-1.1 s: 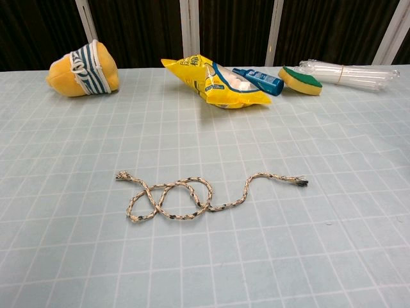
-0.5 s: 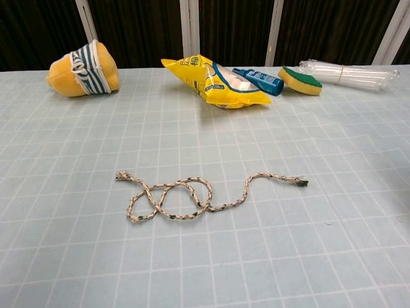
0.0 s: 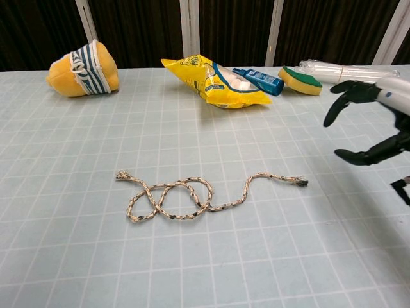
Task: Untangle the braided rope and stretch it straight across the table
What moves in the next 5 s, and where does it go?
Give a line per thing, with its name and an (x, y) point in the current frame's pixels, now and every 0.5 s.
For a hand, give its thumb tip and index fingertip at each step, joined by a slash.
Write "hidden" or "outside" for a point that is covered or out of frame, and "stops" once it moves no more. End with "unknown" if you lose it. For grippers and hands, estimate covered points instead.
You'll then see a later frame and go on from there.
beige braided rope: (200, 195) (200, 195) (200, 195) (200, 195) (200, 194) (204, 192) (213, 187) (227, 184) (231, 184) (234, 182) (237, 181)
left robot hand: outside outside outside outside outside outside outside outside (76, 176)/(94, 139) (136, 177)/(144, 155) (148, 184)/(152, 170)
right robot hand: (336, 152)/(325, 126) (284, 174)/(281, 156) (274, 184)/(275, 171) (272, 177)/(274, 171) (276, 178)/(279, 172) (286, 170)/(289, 166) (305, 158)/(308, 154) (324, 148)/(327, 145) (329, 148)/(332, 144) (331, 145)/(334, 141) (333, 143)/(336, 140)

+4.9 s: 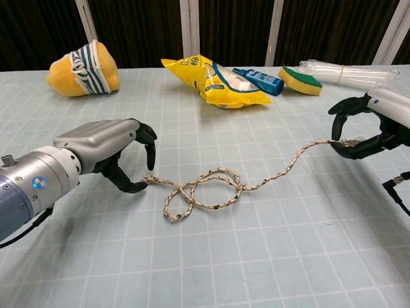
beige braided rope: (236, 182) (241, 180) (242, 181) (241, 178) (230, 168) (206, 152) (207, 154) (208, 136) (208, 160) (205, 171) (215, 185)
left robot hand: (147, 184)/(151, 169) (153, 182)/(156, 171) (159, 183)/(160, 177) (148, 169)/(149, 165) (112, 141)/(114, 137) outside outside outside outside outside outside
right robot hand: (332, 144)/(336, 140) (336, 142)/(339, 139) (337, 142)/(341, 138) (345, 140)/(349, 136) (366, 130)/(370, 126) outside outside outside outside outside outside

